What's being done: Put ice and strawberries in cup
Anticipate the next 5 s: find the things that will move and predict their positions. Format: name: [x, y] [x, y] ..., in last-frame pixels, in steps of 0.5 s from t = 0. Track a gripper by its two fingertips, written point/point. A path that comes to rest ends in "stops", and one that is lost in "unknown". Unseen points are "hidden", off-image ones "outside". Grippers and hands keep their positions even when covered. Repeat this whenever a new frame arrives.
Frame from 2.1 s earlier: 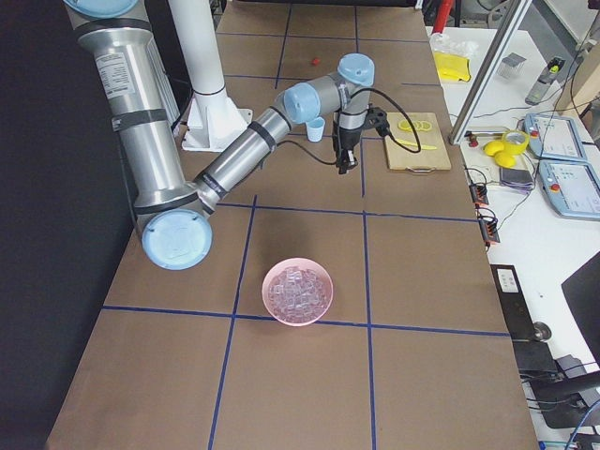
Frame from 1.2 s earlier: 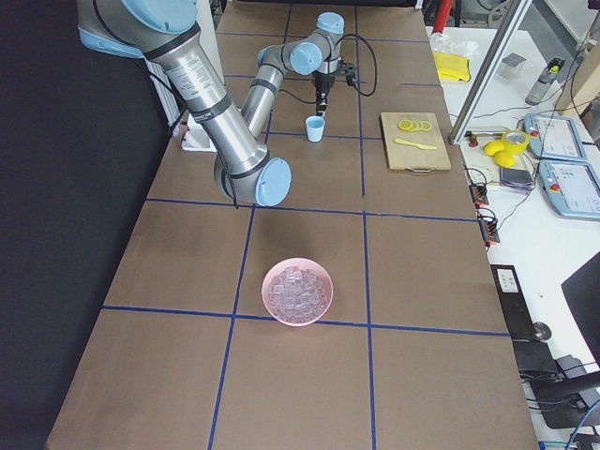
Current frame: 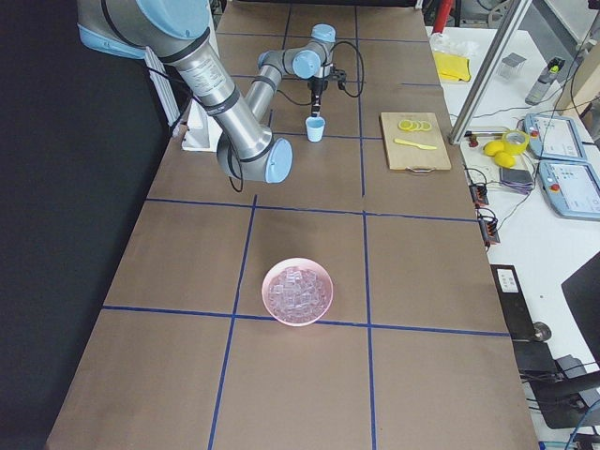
right gripper: [315, 118]/[315, 113] [318, 119]/[318, 113] [320, 119]/[320, 112] [326, 127]/[326, 120] [335, 143]/[335, 135] [344, 159]/[344, 150] [349, 167]/[349, 158] stops

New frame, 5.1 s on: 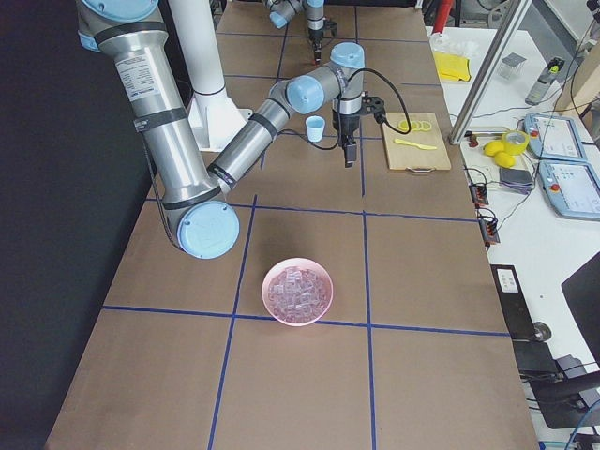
red strawberry: [316, 61] [318, 56] [320, 50] [320, 59] [318, 81] [315, 103] [314, 116] [315, 118] hidden hidden hidden
left gripper: [317, 63]/[317, 59] [319, 58]/[319, 54] [321, 52]/[321, 48] [321, 61]/[321, 57] [319, 83]/[319, 79] [317, 105]/[317, 100] [316, 118]/[316, 113] [317, 113]/[317, 108] [321, 94]/[321, 89] [324, 76]/[324, 70] [331, 59]/[331, 55]
right gripper: [349, 167]/[349, 158] [350, 174]/[350, 166] [351, 182]/[351, 173] [352, 205]/[352, 195] [353, 241]/[353, 230] [355, 278]/[354, 266] [354, 298]/[354, 286] [351, 304]/[351, 292] [346, 316]/[346, 303] [341, 327]/[341, 314] [334, 336]/[334, 322]

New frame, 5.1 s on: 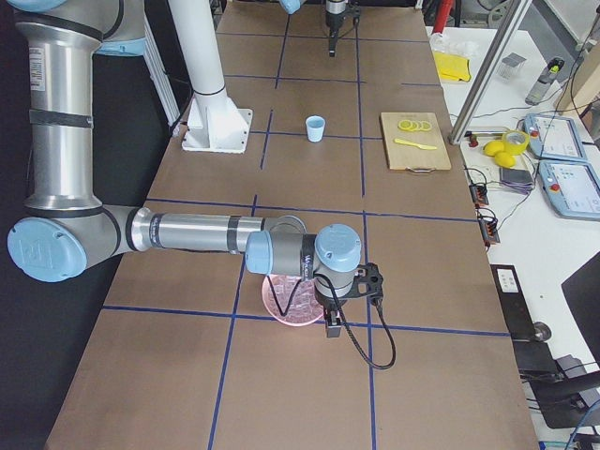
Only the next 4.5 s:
left gripper: [332, 56]/[332, 52] [338, 21]/[338, 17] outside outside outside outside outside outside outside outside

